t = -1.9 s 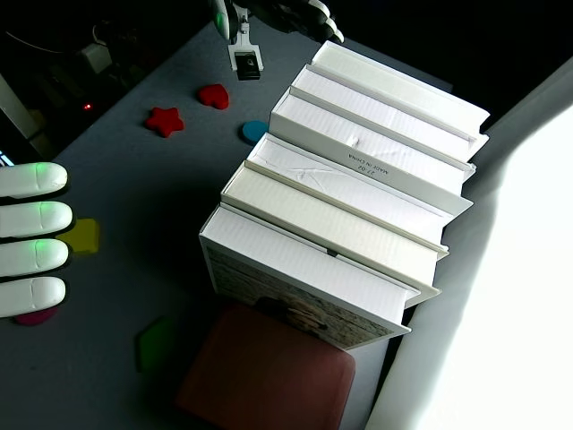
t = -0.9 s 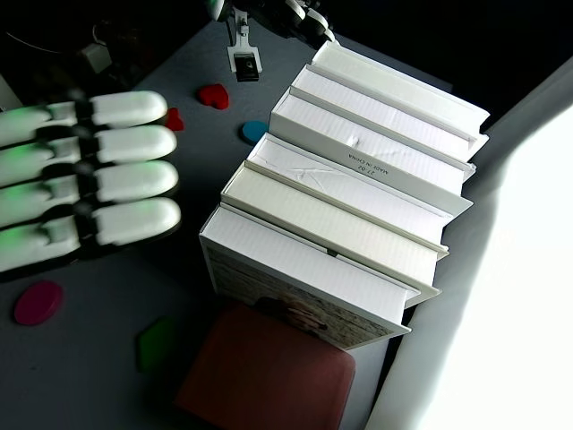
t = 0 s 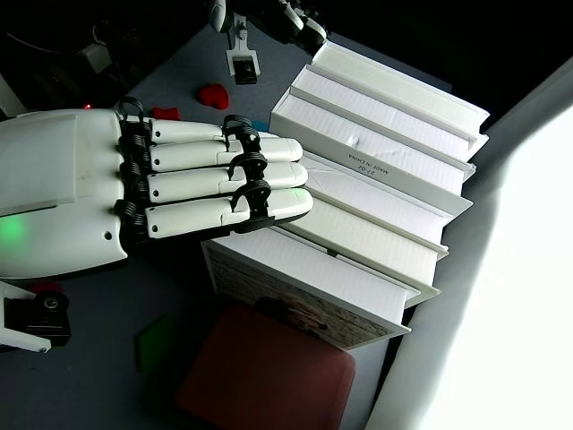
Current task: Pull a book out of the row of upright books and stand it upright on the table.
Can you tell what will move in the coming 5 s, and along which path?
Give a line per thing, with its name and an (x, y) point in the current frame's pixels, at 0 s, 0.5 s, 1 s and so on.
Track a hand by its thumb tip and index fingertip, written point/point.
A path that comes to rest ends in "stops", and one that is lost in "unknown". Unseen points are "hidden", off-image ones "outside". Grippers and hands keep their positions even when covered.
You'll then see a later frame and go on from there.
white book with dark picture cover: (345, 195) (317, 184) (276, 164) (239, 149) (227, 146) (226, 146) (226, 146) (226, 146) (216, 152) (189, 158) (156, 145)
white book with brown photo cover: (300, 282) (299, 282) (298, 284) (298, 285) (298, 285) (298, 285) (298, 285) (298, 285) (295, 290) (287, 300) (278, 317)
cream book: (327, 237) (326, 237) (325, 239) (325, 240) (325, 240) (325, 240) (325, 240) (325, 240) (321, 245) (312, 257) (300, 272)
left robot hand: (184, 224)/(312, 202) (168, 176)/(298, 141) (121, 151)/(240, 106) (78, 142)/(184, 95) (56, 142)/(161, 93) (64, 153)/(171, 78) (88, 169)/(199, 55) (108, 176)/(217, 49) (126, 182)/(219, 79) (124, 188)/(197, 94) (84, 164)/(148, 76)

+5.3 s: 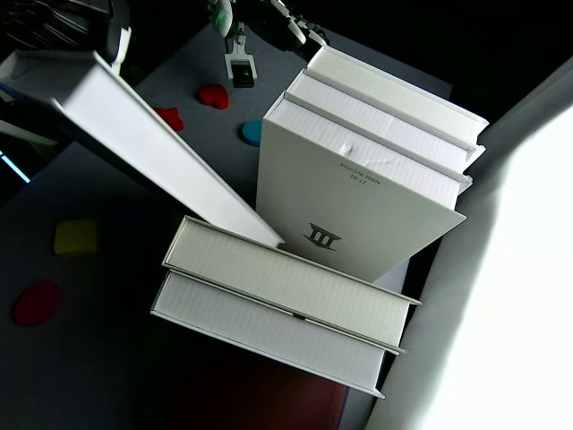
white book with dark picture cover: (134, 134) (85, 133) (110, 136) (136, 139) (161, 142) (177, 135) (186, 131) (189, 128) (209, 122) (220, 121) (220, 122)
left robot hand: (58, 142)/(115, 76) (27, 124)/(67, 85) (56, 124)/(96, 87) (84, 125)/(124, 90) (113, 125)/(152, 92) (136, 118)/(173, 88) (148, 117)/(218, 65) (154, 120)/(279, 29) (166, 107)/(323, 13) (153, 101)/(335, 13) (113, 121)/(300, 14)

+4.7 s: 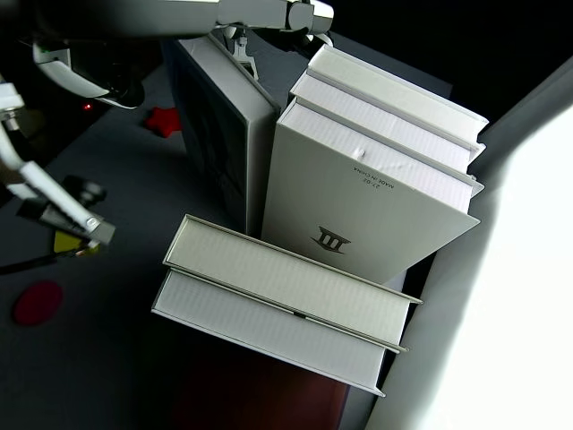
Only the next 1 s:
left robot hand: (141, 101)/(332, 16) (95, 133)/(279, 13) (27, 230)/(178, 153)
right robot hand: (229, 38)/(331, 46) (227, 39)/(325, 44) (227, 23)/(337, 43)

